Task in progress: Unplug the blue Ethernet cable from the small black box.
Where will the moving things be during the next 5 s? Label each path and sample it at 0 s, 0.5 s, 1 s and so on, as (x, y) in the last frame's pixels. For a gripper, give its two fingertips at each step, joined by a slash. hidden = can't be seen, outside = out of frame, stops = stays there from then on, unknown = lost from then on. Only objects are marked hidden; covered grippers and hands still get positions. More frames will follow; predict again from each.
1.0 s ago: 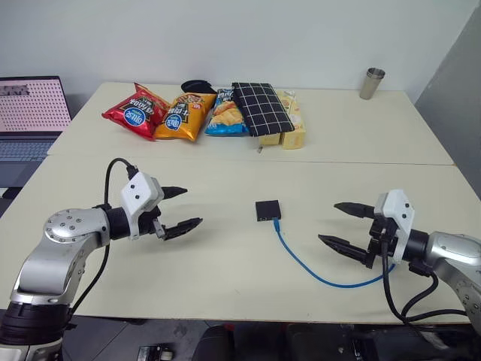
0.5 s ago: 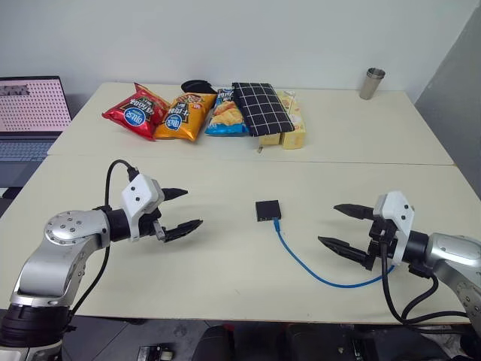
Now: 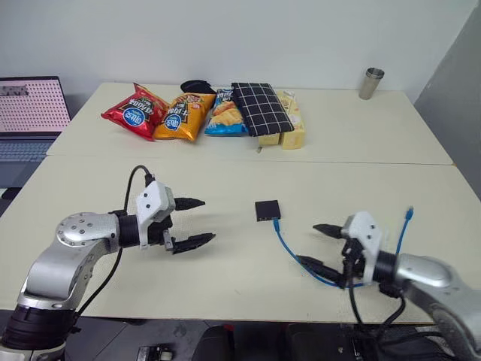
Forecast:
small black box: (268, 211) (268, 211) (265, 211) (263, 206) (251, 207) (242, 210) (241, 209) (247, 219) (247, 220) (244, 222) (242, 230)
blue Ethernet cable: (349, 286) (349, 286) (352, 285) (359, 263) (356, 242) (352, 228) (352, 228) (354, 238) (355, 240) (355, 245) (355, 250)
left gripper: (205, 203)/(216, 235) (216, 207)/(223, 241) (216, 203)/(224, 238) (224, 201)/(234, 225) (237, 203)/(244, 219) (247, 208)/(248, 214) (247, 207)/(247, 214) (251, 217)/(251, 223) (251, 217)/(251, 223) (250, 220)/(250, 226) (247, 229)/(246, 235)
right gripper: (313, 226)/(295, 256) (289, 220)/(265, 237) (281, 220)/(276, 223) (281, 202)/(279, 206) (269, 196)/(269, 202) (260, 196)/(261, 202) (261, 195)/(262, 215) (264, 200)/(259, 223) (265, 202)/(259, 223) (262, 214)/(259, 220) (263, 223)/(260, 229)

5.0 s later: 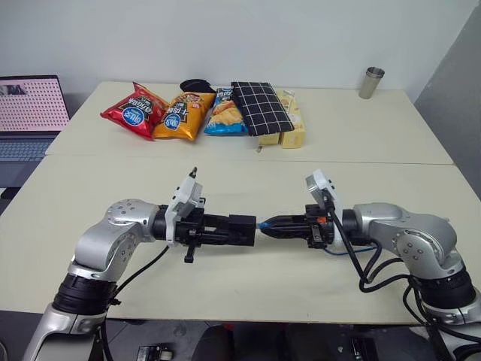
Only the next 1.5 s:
small black box: (242, 230) (225, 211) (209, 193) (195, 178)
blue Ethernet cable: (355, 250) (367, 250) (379, 249) (389, 249)
left gripper: (247, 229)/(246, 235) (229, 208)/(230, 213) (212, 187)/(215, 191) (198, 170)/(203, 174)
right gripper: (263, 223)/(260, 229) (272, 207)/(266, 220) (281, 190)/(271, 211) (286, 178)/(275, 204)

